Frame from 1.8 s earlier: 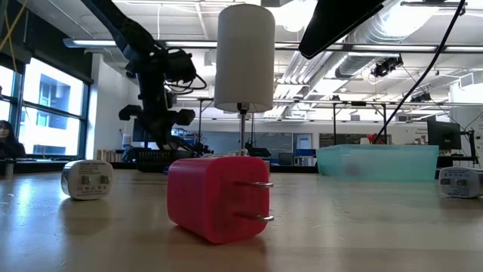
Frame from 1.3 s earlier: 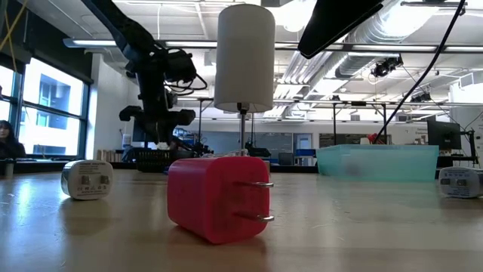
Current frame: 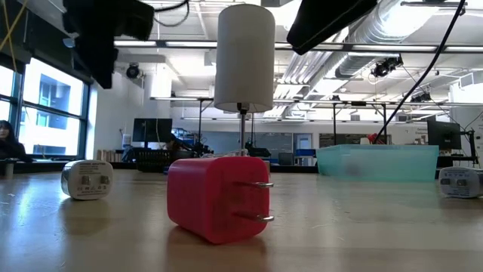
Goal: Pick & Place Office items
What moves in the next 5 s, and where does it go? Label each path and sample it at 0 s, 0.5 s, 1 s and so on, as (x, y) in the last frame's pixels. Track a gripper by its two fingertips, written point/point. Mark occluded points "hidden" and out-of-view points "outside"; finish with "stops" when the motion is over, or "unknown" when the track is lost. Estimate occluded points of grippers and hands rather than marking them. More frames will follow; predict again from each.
white and yellow-green USB charger: (87, 180) (87, 180) (87, 180) (87, 180) (87, 180) (83, 180) (81, 181) (81, 181) (82, 173) (94, 125) (113, 64)
robot's left gripper: (108, 87)/(111, 74) (95, 87)/(70, 77) (84, 112)/(50, 104) (94, 118)/(50, 105) (95, 135)/(40, 126) (109, 155)/(52, 156) (103, 188)/(41, 200) (88, 191)/(46, 199) (89, 190)/(60, 196) (91, 141)/(65, 144) (123, 68)/(108, 75)
robot's right gripper: (292, 50)/(297, 55) (288, 51)/(294, 56) (283, 53)/(291, 58) (286, 53)/(292, 60) (283, 52)/(290, 59) (277, 53)/(286, 61) (270, 58)/(280, 66) (264, 60)/(275, 68) (274, 60)/(285, 75) (247, 14)/(262, 53) (223, 50)/(244, 86)

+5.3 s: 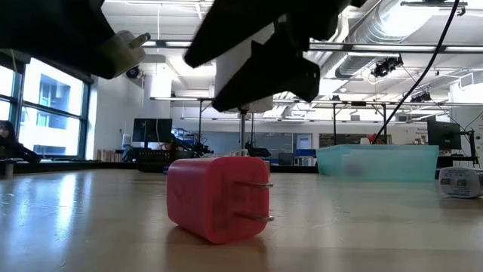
white and yellow-green USB charger: (121, 54) (128, 49) (134, 63) (149, 83) (168, 82) (185, 79) (187, 79) (187, 79) (187, 79) (188, 81) (197, 99)
robot's left gripper: (129, 64)/(116, 71) (134, 59)/(124, 66) (140, 77)/(131, 82) (153, 98)/(147, 101) (167, 94)/(162, 97) (188, 92)/(186, 94) (191, 90)/(188, 92) (191, 90)/(188, 91) (194, 87)/(190, 88) (189, 90)/(180, 89) (190, 90)/(175, 87)
robot's right gripper: (192, 69)/(216, 108) (159, 59)/(182, 104) (165, 43)/(181, 84) (165, 44)/(180, 84) (167, 54)/(182, 90) (168, 59)/(183, 93) (169, 62)/(183, 95) (171, 70)/(181, 91) (170, 69)/(179, 89) (170, 74)/(180, 94) (172, 79)/(182, 98)

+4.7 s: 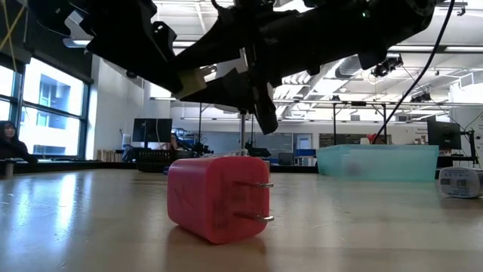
white and yellow-green USB charger: (188, 82) (204, 111) (277, 104) (349, 75) (361, 103) (373, 131) (381, 156) (377, 164) (375, 169) stops
robot's left gripper: (189, 90)/(179, 89) (191, 91)/(175, 87) (179, 95)/(150, 82) (168, 97)/(129, 78) (170, 97)/(132, 79) (168, 97)/(129, 78) (169, 96)/(131, 76) stops
robot's right gripper: (171, 75)/(180, 95) (178, 94)/(189, 112) (258, 104)/(267, 113) (336, 80)/(345, 85) (364, 108)/(373, 106) (372, 135)/(382, 133) (375, 161)/(386, 159) (371, 177)/(384, 175) (364, 170)/(381, 168) (358, 131)/(374, 132) (338, 67)/(347, 76)

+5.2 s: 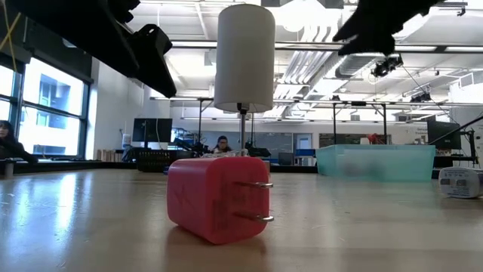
robot's left gripper: (172, 94)/(136, 73) (171, 95)/(136, 73) (176, 95)/(145, 72) (177, 94)/(146, 71) (177, 94)/(146, 71) (197, 89)/(172, 73) (215, 88)/(200, 73) stops
robot's right gripper: (333, 43)/(337, 55) outside/(356, 12) outside outside outside outside outside outside outside outside outside

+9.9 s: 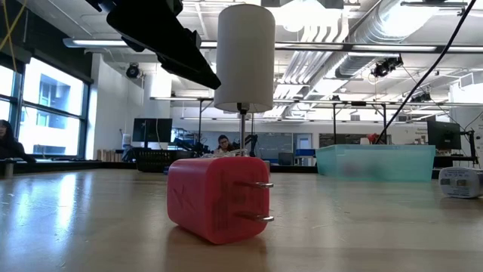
robot's left gripper: (218, 86)/(204, 69) (218, 86)/(204, 69) (217, 87)/(207, 67) (222, 82)/(213, 60) (218, 75)/(197, 42) (263, 17)/outside outside outside outside outside outside
robot's right gripper: outside outside outside outside outside/(480, 31) outside outside outside outside outside outside

